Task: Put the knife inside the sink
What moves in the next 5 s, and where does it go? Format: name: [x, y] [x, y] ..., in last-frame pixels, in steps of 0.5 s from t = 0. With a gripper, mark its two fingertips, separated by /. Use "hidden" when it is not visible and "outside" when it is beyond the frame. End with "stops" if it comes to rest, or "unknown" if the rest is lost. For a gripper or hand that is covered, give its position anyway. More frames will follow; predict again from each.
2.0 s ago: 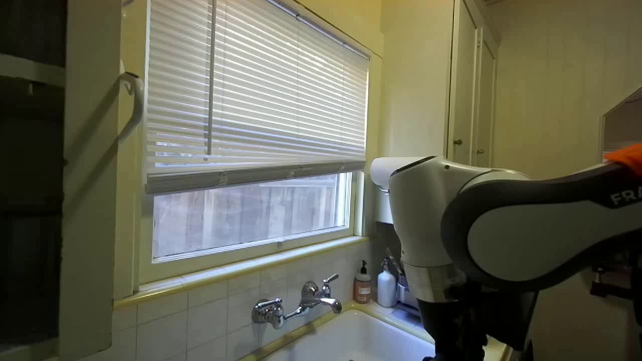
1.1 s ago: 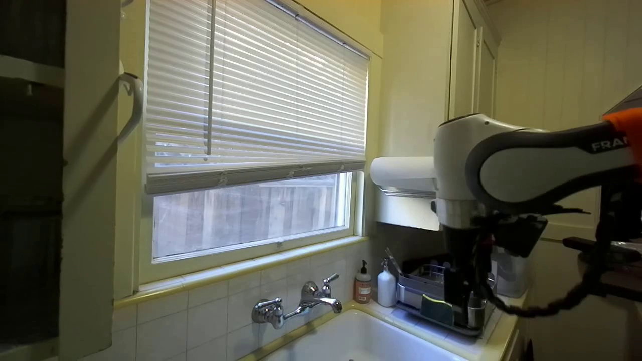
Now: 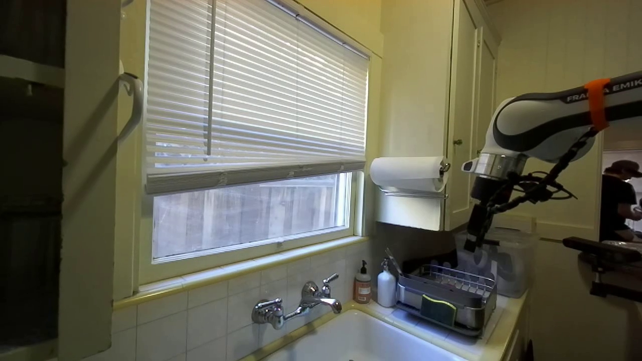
gripper: [476, 246]/[470, 251] [464, 234]/[458, 241] [458, 219]/[450, 225] [450, 233]/[438, 237] [451, 247]/[439, 251] [436, 253]/[423, 260] [429, 268]/[415, 274] [422, 270]/[409, 275] [410, 266]/[397, 270] [402, 271]/[396, 273] [400, 271]/[397, 272]

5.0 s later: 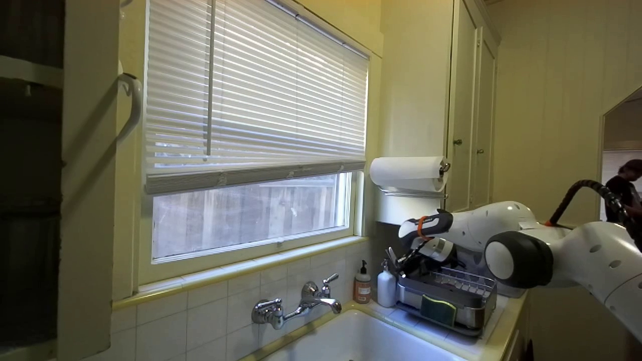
silver knife: [399, 271] [397, 270] [397, 272] [397, 272] [397, 272] [397, 272] [397, 272] [398, 271] [398, 269] [397, 267] [392, 260]
gripper: [400, 271]/[397, 272] [400, 272]/[396, 274] [402, 277]/[401, 278] [407, 274]/[404, 276] [424, 262]/[415, 269] [421, 264]/[409, 272] [407, 263]/[395, 269] [400, 268]/[395, 270] [396, 267]/[396, 268] [396, 266]/[395, 266] [389, 252]/[388, 253]

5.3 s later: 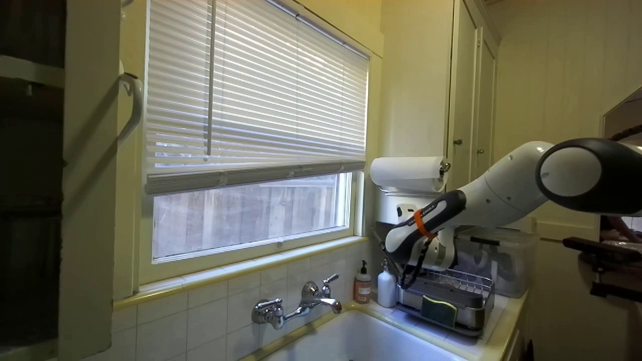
silver knife: [388, 256] [396, 267] [397, 286] [392, 310] [387, 335] [379, 340] [367, 356] hidden hidden hidden hidden
gripper: [380, 245]/[380, 246] [371, 250]/[371, 250] [410, 302]/[410, 303] [400, 334]/[400, 335] [384, 339]/[383, 339] [376, 340]/[376, 341] [366, 360]/[365, 360] outside outside [364, 349]/[347, 352] [373, 347]/[355, 349]

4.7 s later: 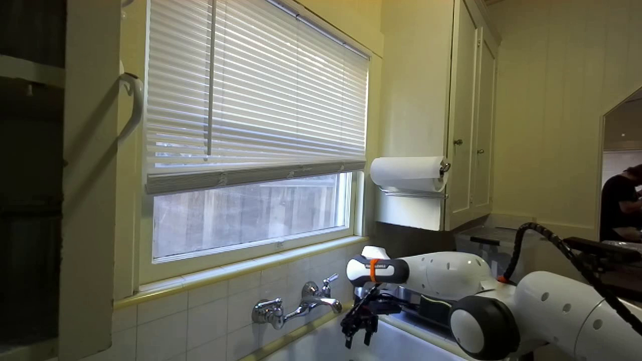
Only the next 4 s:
gripper: [366, 344]/[349, 348] [379, 350]/[361, 353] [382, 347]/[363, 351] [371, 357]/[355, 358] [365, 347]/[346, 347] [366, 342]/[345, 342] [354, 318]/[335, 323] [349, 288]/[328, 293] [345, 275]/[325, 279]

